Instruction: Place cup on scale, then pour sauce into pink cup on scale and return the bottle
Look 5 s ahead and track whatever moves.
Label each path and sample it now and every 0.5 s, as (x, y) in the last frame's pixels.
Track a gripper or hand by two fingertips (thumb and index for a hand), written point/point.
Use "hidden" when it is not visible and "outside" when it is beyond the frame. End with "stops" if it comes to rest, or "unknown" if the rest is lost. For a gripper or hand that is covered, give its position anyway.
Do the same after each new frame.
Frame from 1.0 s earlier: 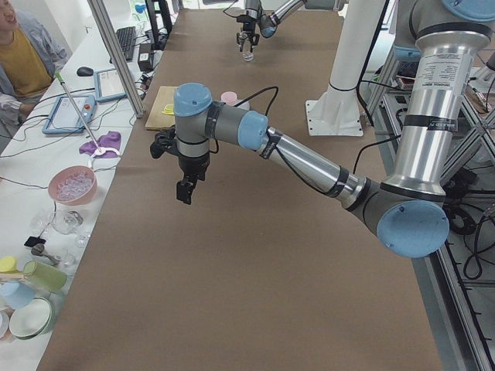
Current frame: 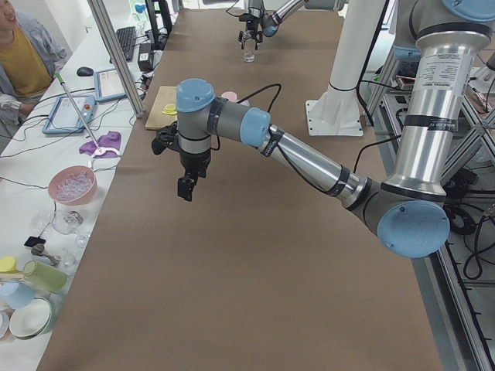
hand on the left: (34, 105)/(36, 110) (34, 105)/(36, 110) (34, 105)/(35, 110) (33, 106)/(35, 111) (33, 107)/(34, 111) (32, 107)/(34, 111) (32, 107)/(34, 111) (32, 107)/(34, 111) (32, 107)/(34, 111) (32, 97)/(36, 103) (32, 85)/(39, 93)
robot's left gripper: (188, 200)/(202, 179) (189, 200)/(202, 179) (189, 200)/(202, 179) (190, 201)/(204, 179) (192, 199)/(205, 178) (194, 195)/(206, 173) (194, 193)/(206, 171) (193, 198)/(204, 176) (191, 204)/(203, 181) (192, 209)/(204, 186) (195, 213)/(205, 190)
robot's right gripper: (254, 52)/(242, 52) (259, 47)/(247, 47) (263, 37)/(251, 36) (261, 32)/(252, 32) (259, 25)/(253, 25) (256, 21)/(255, 20) (252, 26)/(253, 23) (248, 30)/(249, 26) (245, 26)/(247, 22) (249, 22)/(249, 16) (260, 14)/(258, 7)

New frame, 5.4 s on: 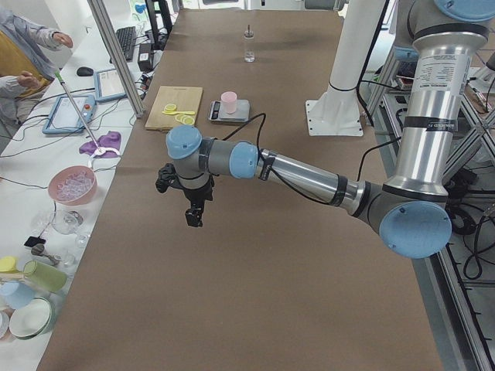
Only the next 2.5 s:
hand on the left: (32, 74)/(41, 83) (41, 80)/(48, 88) (49, 86)/(54, 93) (44, 93)/(47, 99) (39, 99)/(41, 105) (36, 104)/(37, 108)
hand on the right: (66, 43)/(71, 47) (57, 62)/(61, 65) (49, 80)/(53, 82) stops
robot's left gripper: (199, 224)/(209, 201) (205, 236)/(214, 212) (213, 250)/(219, 224) (215, 252)/(221, 225) (229, 258)/(230, 229) (236, 271)/(235, 241)

